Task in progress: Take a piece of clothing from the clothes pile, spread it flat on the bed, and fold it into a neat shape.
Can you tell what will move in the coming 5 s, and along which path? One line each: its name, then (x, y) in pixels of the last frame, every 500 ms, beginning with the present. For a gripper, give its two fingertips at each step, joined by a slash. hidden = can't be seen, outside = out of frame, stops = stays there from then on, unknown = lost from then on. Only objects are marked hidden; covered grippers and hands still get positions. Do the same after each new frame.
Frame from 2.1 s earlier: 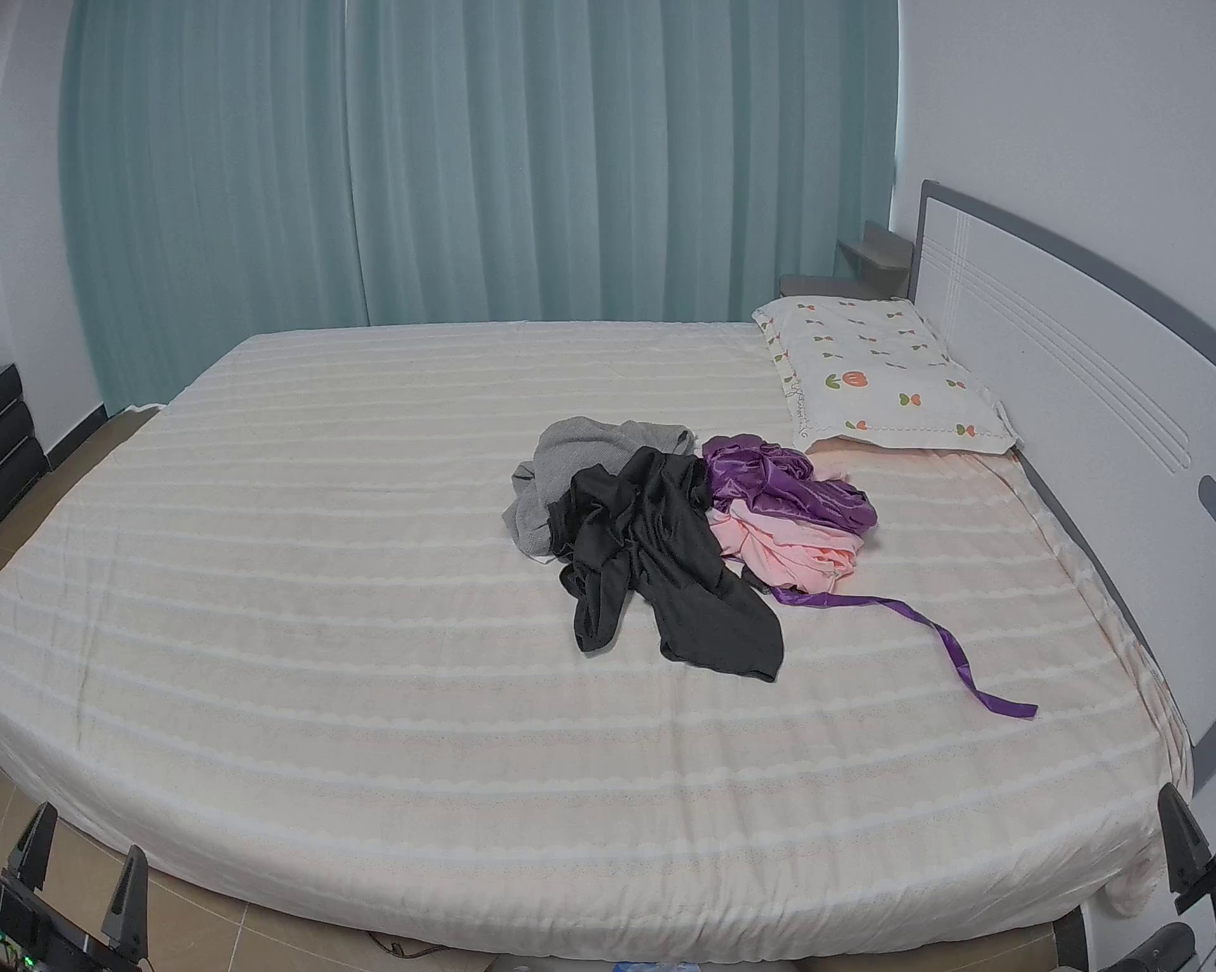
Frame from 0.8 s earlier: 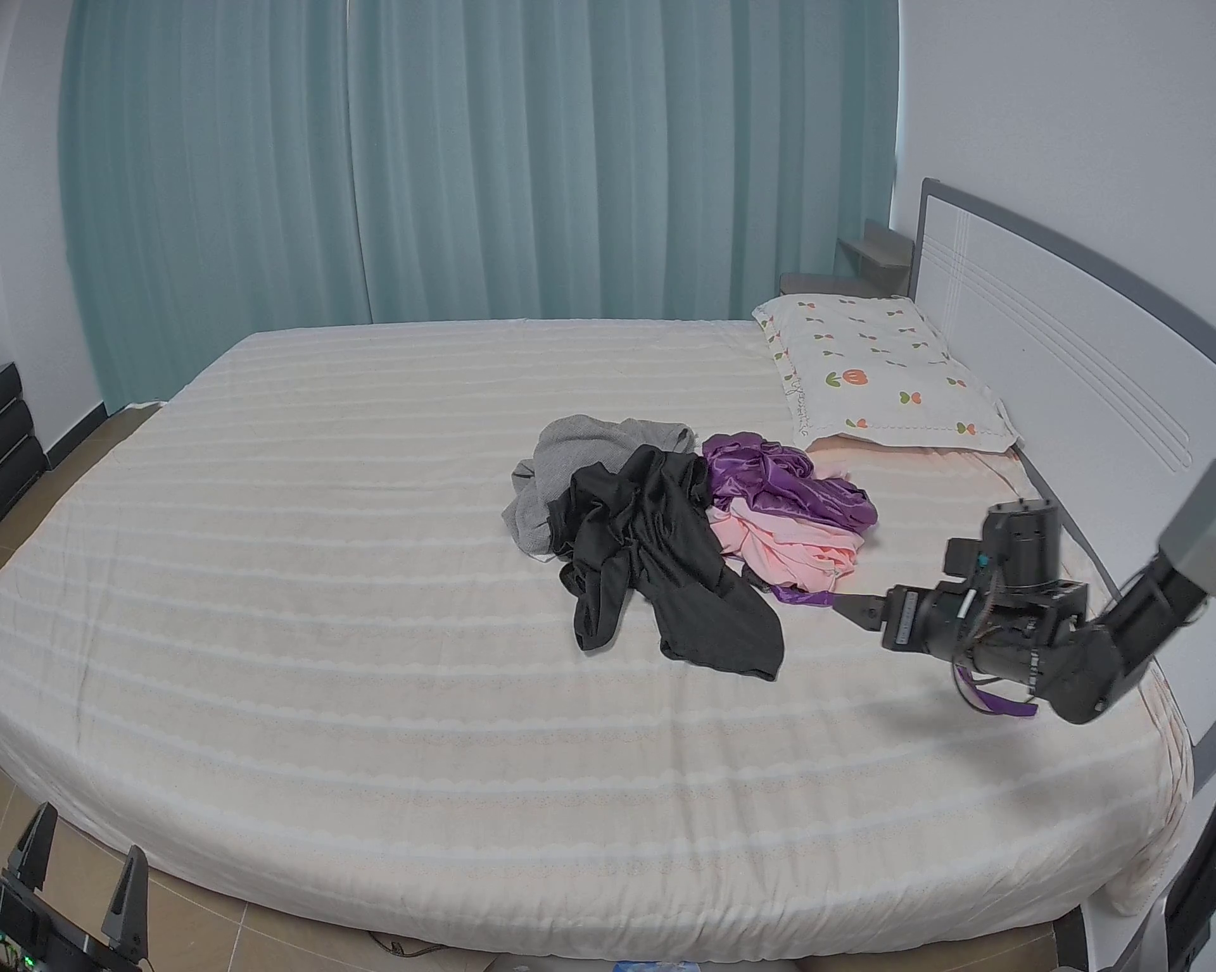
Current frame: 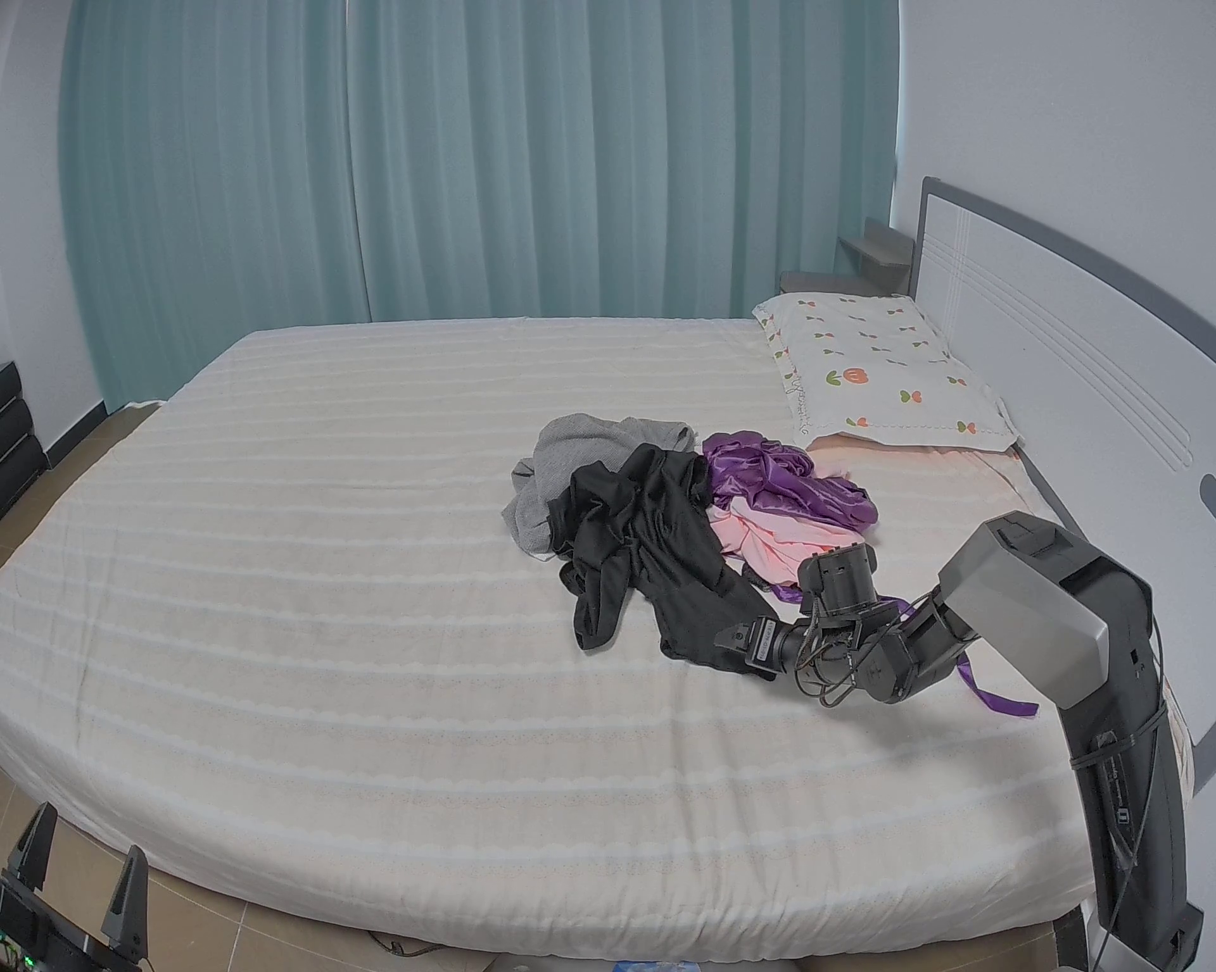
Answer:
black T-shirt: (661, 560) (661, 560) (664, 560) (673, 560) (700, 569) (727, 578) (748, 586) (745, 589) (747, 586) (762, 576) (781, 578)
robot's left gripper: (55, 808)/(139, 851) (55, 808)/(139, 851) (55, 808)/(139, 851) (55, 808)/(139, 851) (55, 808)/(139, 851) (52, 799)/(135, 847) (94, 739)/(176, 792) (251, 731)/(341, 768) (434, 717)/(529, 739) (570, 673)/(659, 687) (588, 664)/(627, 667)
robot's right gripper: (722, 640)/(787, 662) (722, 636)/(761, 652) (745, 643)/(748, 644) (775, 630)/(779, 633) (818, 513)/(821, 517) (857, 453)/(859, 456) (853, 445)/(854, 448) (839, 451)/(841, 455) (844, 443)/(846, 447) (855, 419)/(857, 423) (883, 395)/(884, 400)

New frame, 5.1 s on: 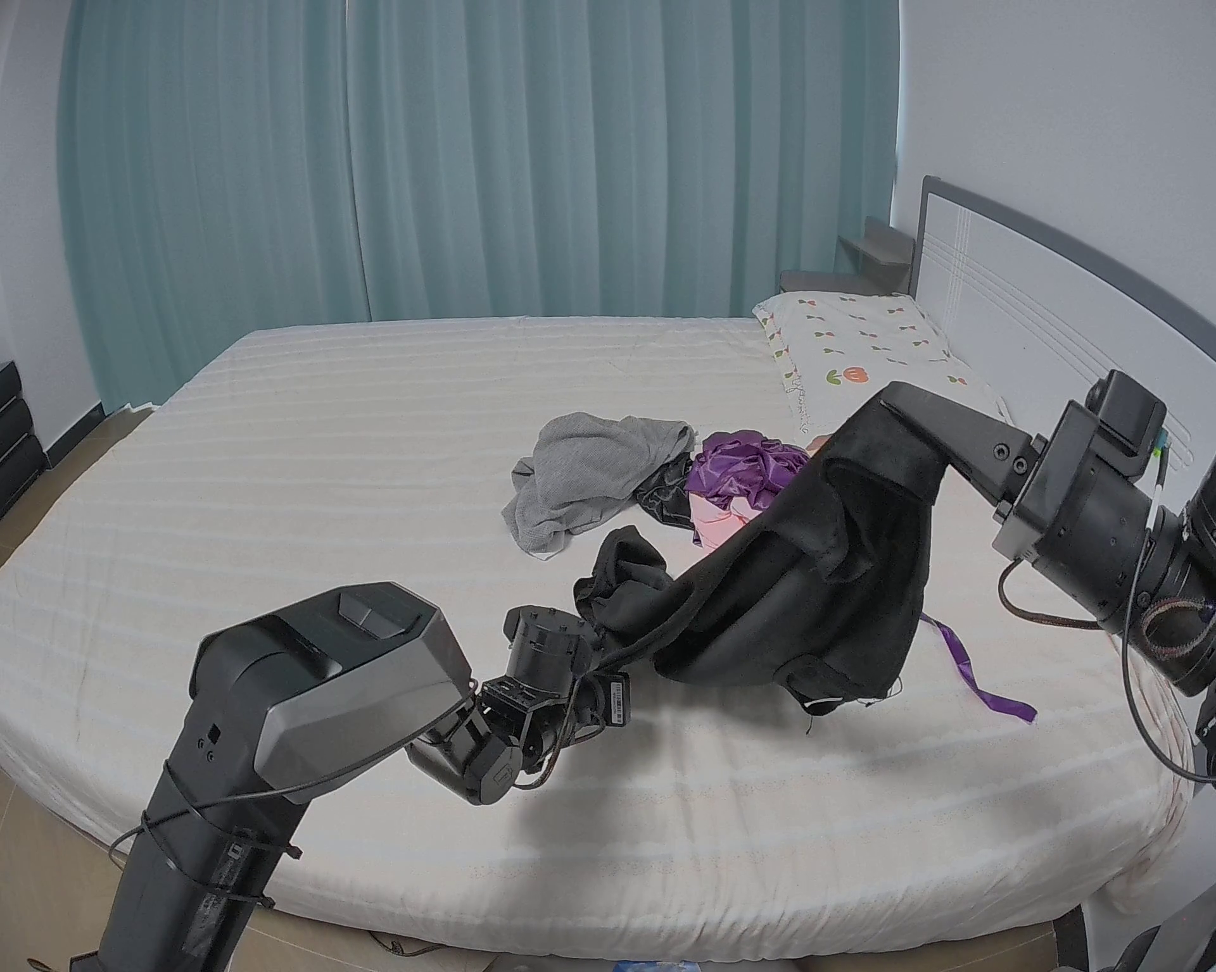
black T-shirt: (785, 579) (777, 577) (749, 532) (714, 575) (680, 618) (646, 661) (644, 655) (652, 654) (677, 661) (706, 669) (719, 671)
robot's left gripper: (595, 674)/(607, 674) (558, 626)/(564, 625) (505, 440)/(512, 437) (484, 591)/(490, 587) (498, 670)/(504, 666) (489, 687)/(494, 684) (477, 664)/(482, 660) (479, 657)/(484, 653) (475, 651)/(479, 647) stops
robot's right gripper: (892, 395)/(893, 399) (884, 413)/(886, 417) (869, 276)/(871, 281) (777, 503)/(780, 507) (775, 556)/(778, 559) (768, 575)/(772, 578) (762, 583)/(766, 586) (769, 568)/(773, 571) (781, 557)/(784, 560) (787, 552)/(790, 555) (792, 548)/(795, 552)

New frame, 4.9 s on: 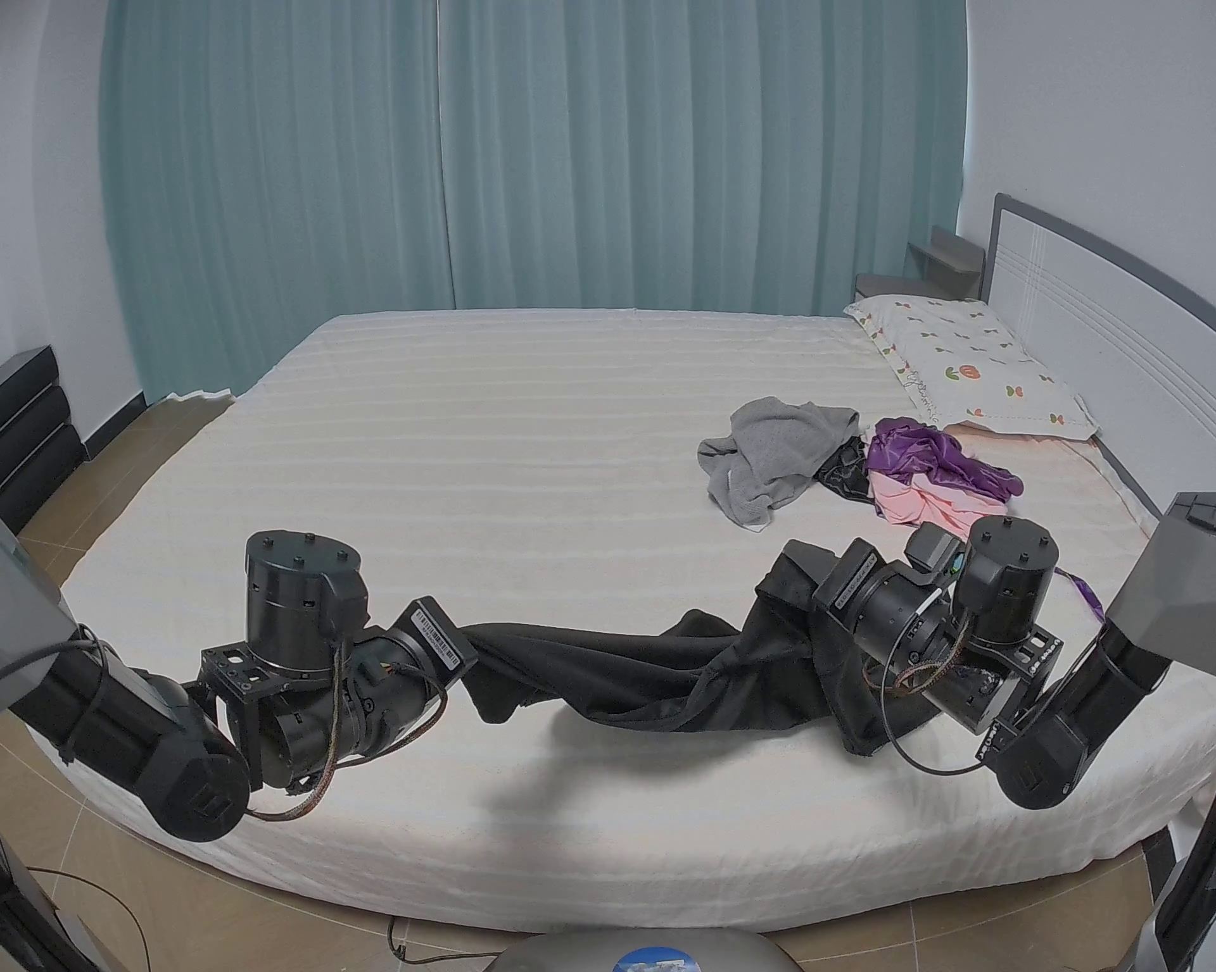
black T-shirt: (718, 670) (724, 676) (728, 685) (718, 687) (695, 655) (657, 568) (637, 556) (652, 600) (650, 676) (644, 701) (638, 726)
robot's left gripper: (471, 647)/(475, 642) (471, 645)/(475, 641) (465, 658)/(470, 654) (446, 684)/(451, 679) (385, 655)/(389, 650) (290, 488)/(295, 482) (355, 399)/(360, 392) (414, 415)/(418, 410) (456, 506)/(460, 502) (444, 615)/(501, 557) (420, 661)/(475, 603)
robot's right gripper: (792, 550)/(794, 553) (792, 548)/(795, 552) (811, 557)/(814, 560) (848, 581)/(850, 584) (938, 522)/(940, 525) (1029, 249)/(1030, 255) (932, 235)/(935, 240) (872, 277)/(875, 280) (815, 384)/(818, 386) (781, 480)/(838, 515) (790, 546)/(846, 579)

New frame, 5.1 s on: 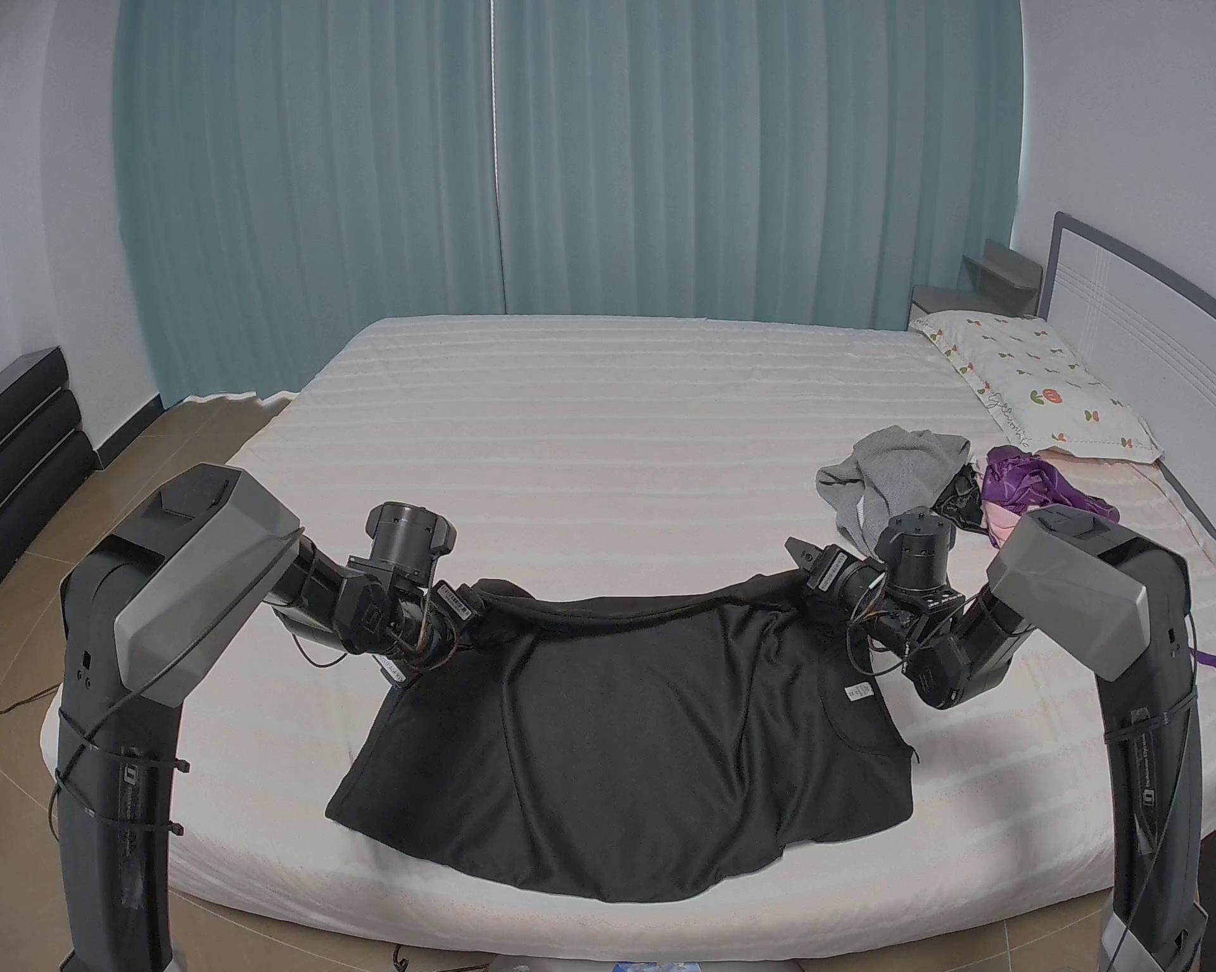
robot's left gripper: (421, 671)/(478, 614) (406, 650)/(453, 576) (401, 655)/(439, 573) (402, 688)/(438, 604) (401, 694)/(437, 610) (402, 693)/(438, 610) (403, 691)/(438, 608) (405, 691)/(440, 608) (402, 700)/(437, 617) (399, 732)/(438, 648) (402, 749)/(442, 665)
robot's right gripper: (795, 544)/(851, 577) (827, 526)/(874, 573) (821, 538)/(868, 587) (794, 573)/(845, 621) (787, 586)/(841, 631) (810, 580)/(813, 583) (818, 485)/(821, 488) (791, 498)/(839, 541) (811, 556)/(859, 601) (849, 631)/(888, 688) (858, 660)/(893, 718)

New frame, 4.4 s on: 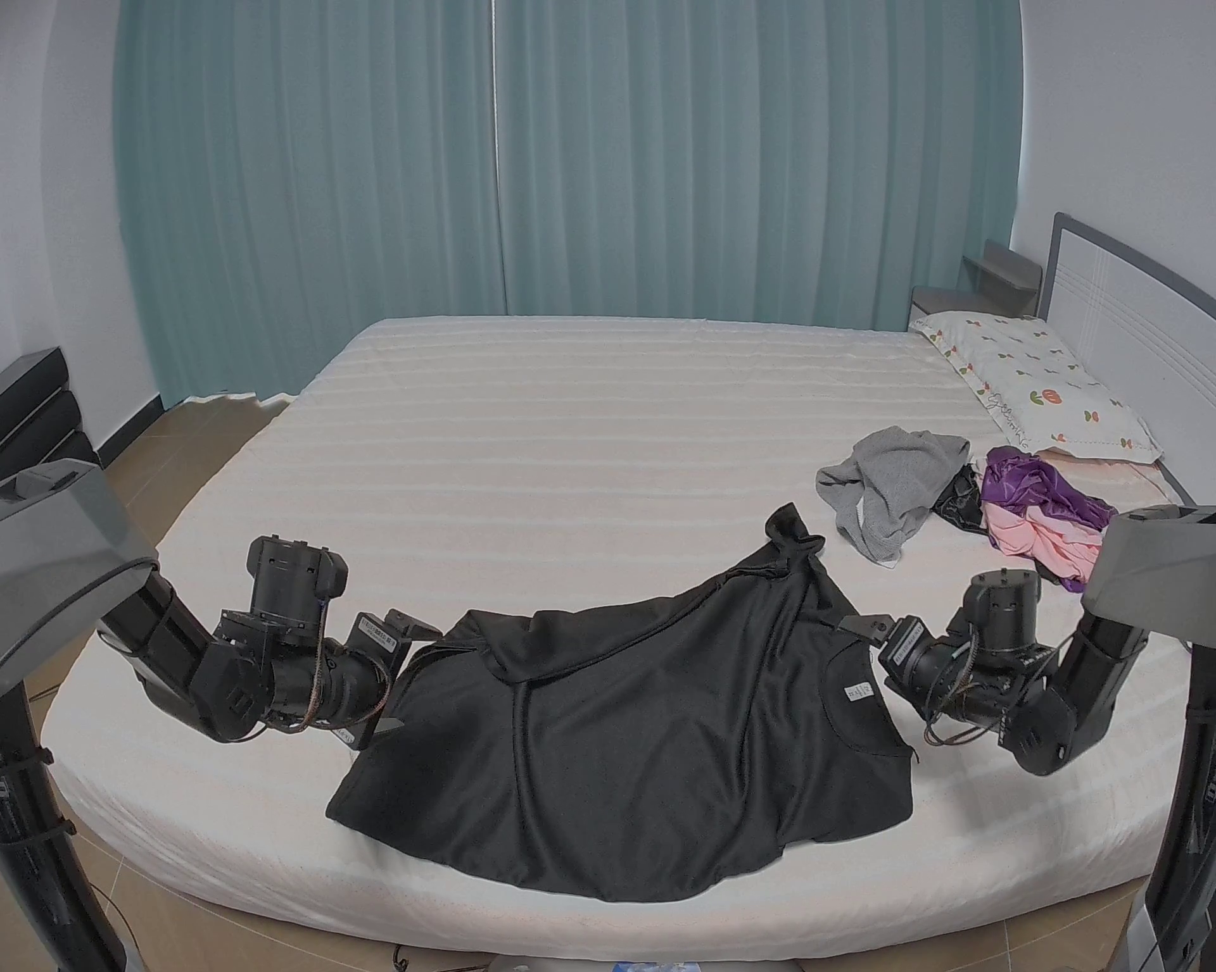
black T-shirt: (646, 727) (644, 712) (643, 696) (632, 690) (611, 691) (610, 677) (610, 672) stops
robot's left gripper: (401, 723)/(439, 639) (402, 749)/(442, 665) (403, 748)/(442, 663) (399, 744)/(439, 659) (390, 741)/(431, 657) (353, 752)/(409, 686) (305, 765)/(363, 711) (311, 757)/(366, 704) (330, 731)/(333, 728) (306, 701)/(309, 698) (301, 694)/(304, 691)
robot's right gripper: (844, 626)/(887, 680) (858, 657)/(893, 716) (858, 660)/(893, 719) (857, 661)/(892, 719) (851, 667)/(886, 724) (848, 672)/(885, 728) (847, 675)/(884, 731) (838, 688)/(879, 740) (825, 715)/(870, 762) (810, 708)/(865, 750) (819, 713)/(837, 722)

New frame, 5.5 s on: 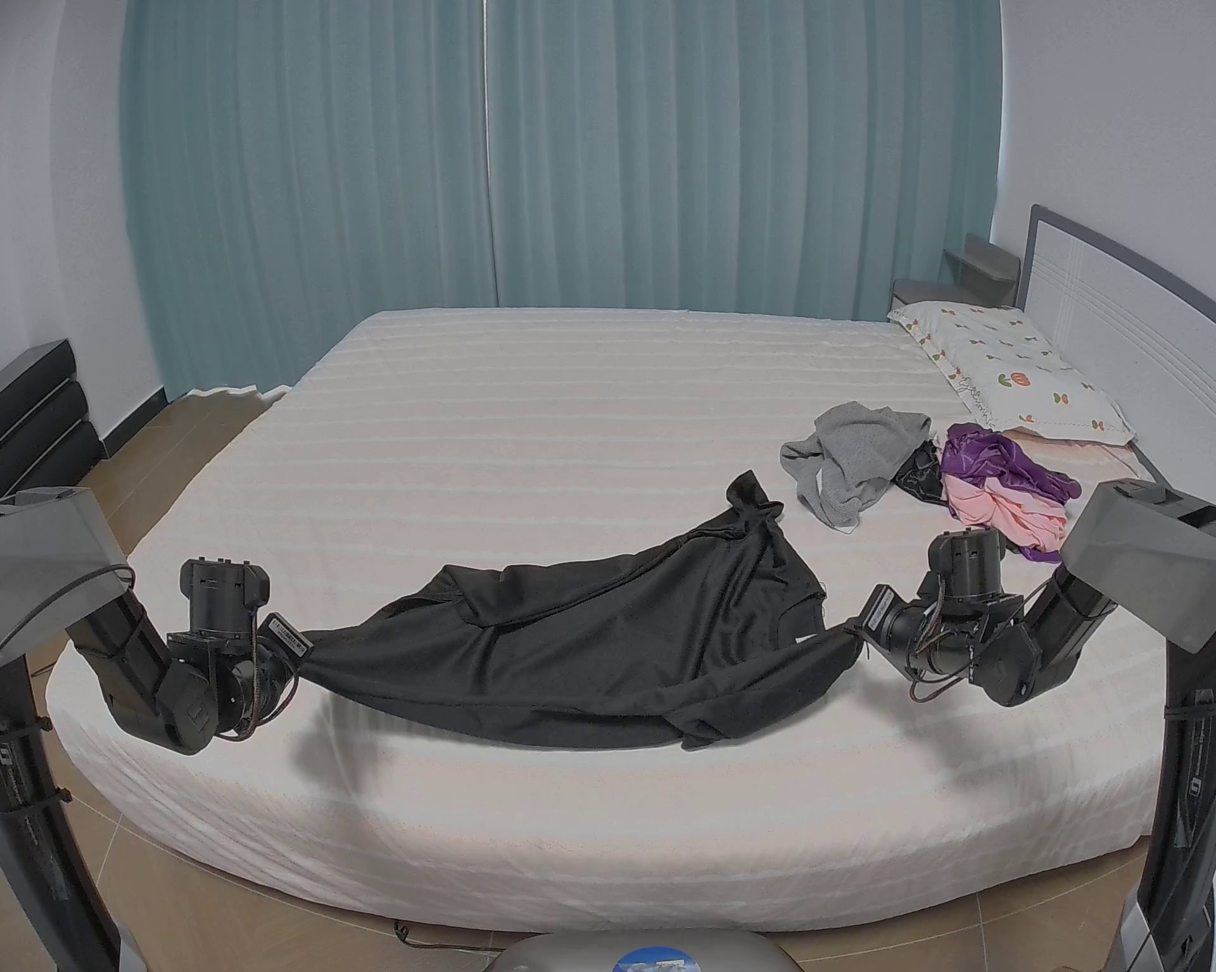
black T-shirt: (612, 636) (613, 623) (612, 619) (612, 619) (612, 619) (612, 619) (614, 627) (627, 657) (635, 686) stops
robot's left gripper: (284, 664)/(287, 660) (290, 659)/(293, 655) (300, 673)/(303, 670) (301, 678)/(303, 674) (302, 679)/(304, 676) (302, 677)/(305, 674) (300, 680)/(303, 677) (314, 727)/(318, 724) (328, 788)/(332, 786) (337, 799)/(341, 797) (336, 804)/(340, 802)
robot's right gripper: (848, 627)/(851, 630) (829, 564)/(832, 566) (797, 542)/(839, 588) (775, 599)/(825, 642) (740, 650)/(799, 681) (740, 652)/(782, 674) (789, 671)/(793, 673) (869, 728)/(872, 730) (919, 794)/(923, 795) (869, 775)/(931, 788) (842, 776)/(902, 785)

